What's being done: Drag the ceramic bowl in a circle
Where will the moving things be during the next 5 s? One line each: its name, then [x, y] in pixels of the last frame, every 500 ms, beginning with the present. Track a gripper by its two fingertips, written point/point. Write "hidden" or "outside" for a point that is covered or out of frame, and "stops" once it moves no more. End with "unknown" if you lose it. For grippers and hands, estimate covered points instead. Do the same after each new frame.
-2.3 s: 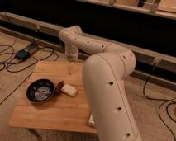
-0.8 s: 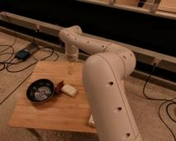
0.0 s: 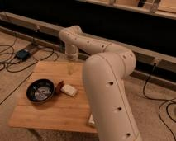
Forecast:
robot's right gripper: [70, 75]/[74, 63] [66, 75]/[70, 62] [61, 83]/[62, 68] [55, 95]/[55, 79] [48, 101]/[47, 85] [46, 107]/[43, 90] [45, 112]/[41, 95] [45, 111]/[41, 96] [45, 110]/[41, 97] [44, 105]/[43, 101] [43, 103]/[43, 102]

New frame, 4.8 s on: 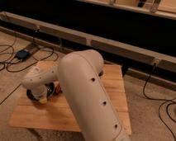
black ceramic bowl: [41, 91] [41, 90] [43, 85] [50, 81] [57, 79] [60, 83] [55, 88] [44, 92] [36, 92] [33, 89] [34, 85]
reddish-brown oblong item: [59, 88] [59, 88] [59, 88] [58, 88] [58, 89] [58, 92] [57, 95] [55, 96] stops
robot's right gripper: [44, 103]/[44, 102] [42, 102]/[42, 101] [44, 96]/[44, 95] [50, 89]/[50, 89] [59, 87]/[59, 86] [62, 91]/[62, 90] [56, 95]/[55, 95] [45, 100]/[44, 99] [38, 100]/[37, 99] [36, 95]/[35, 94] [35, 92]/[35, 91]

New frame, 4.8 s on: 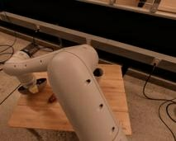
black ceramic bowl: [32, 87] [35, 81] [45, 75] [57, 72] [65, 75] [64, 80] [58, 85] [49, 90] [40, 91] [37, 86] [43, 79]
robot's right gripper: [35, 93]/[34, 92] [38, 89]/[37, 88] [47, 81]/[46, 81] [59, 79]/[59, 78] [67, 82]/[67, 82] [66, 90]/[66, 89] [61, 94]/[61, 94] [52, 99]/[52, 98] [44, 100]/[43, 99] [41, 92]/[41, 92] [47, 86]/[47, 85]

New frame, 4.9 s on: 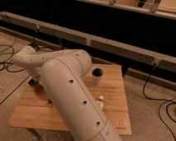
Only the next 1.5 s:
black ceramic bowl: [41, 80] [50, 77] [58, 75] [60, 78]
robot's right gripper: [45, 87]/[45, 86] [55, 85]/[53, 80] [61, 89]/[59, 78] [62, 94]/[61, 83]

